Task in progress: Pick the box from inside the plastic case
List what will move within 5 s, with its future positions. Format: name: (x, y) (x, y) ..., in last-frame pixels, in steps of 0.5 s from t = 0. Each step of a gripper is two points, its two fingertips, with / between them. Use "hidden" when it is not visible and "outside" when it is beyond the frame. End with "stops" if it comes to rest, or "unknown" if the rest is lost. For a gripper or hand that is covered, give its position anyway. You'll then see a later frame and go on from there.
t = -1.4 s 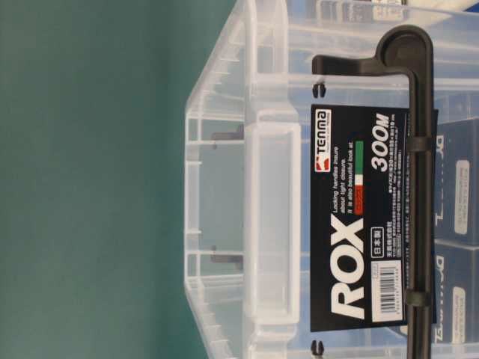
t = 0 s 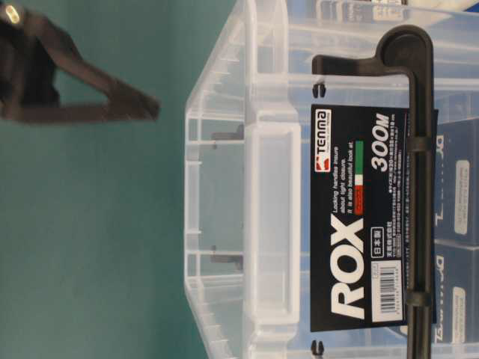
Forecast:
small black box with white label: hidden hidden hidden hidden hidden hidden hidden (304, 191) (153, 155) (44, 79) (102, 2)
clear plastic storage case: (348, 203) (348, 203) (348, 203) (348, 203) (348, 203) (348, 205) (349, 210) stops
black robot gripper: (159, 114)/(159, 105) (223, 144)/(222, 135) (287, 174)/(285, 166) (331, 186)/(321, 175) (356, 195)/(336, 167) (360, 208)/(338, 163) (343, 206)/(326, 176) (301, 196)/(288, 181) (152, 159)/(142, 151) (40, 79)/(31, 81) outside

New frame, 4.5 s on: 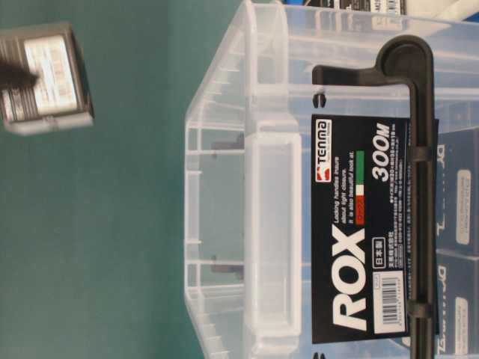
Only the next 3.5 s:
small black box with white label: (43, 79) (102, 2) hidden (341, 12) (397, 18) (406, 18) (412, 18) (414, 18)
black robot gripper: (40, 79)/(31, 81) outside outside outside (384, 18)/(371, 19) (389, 16)/(368, 19) (325, 16)/(308, 20) outside

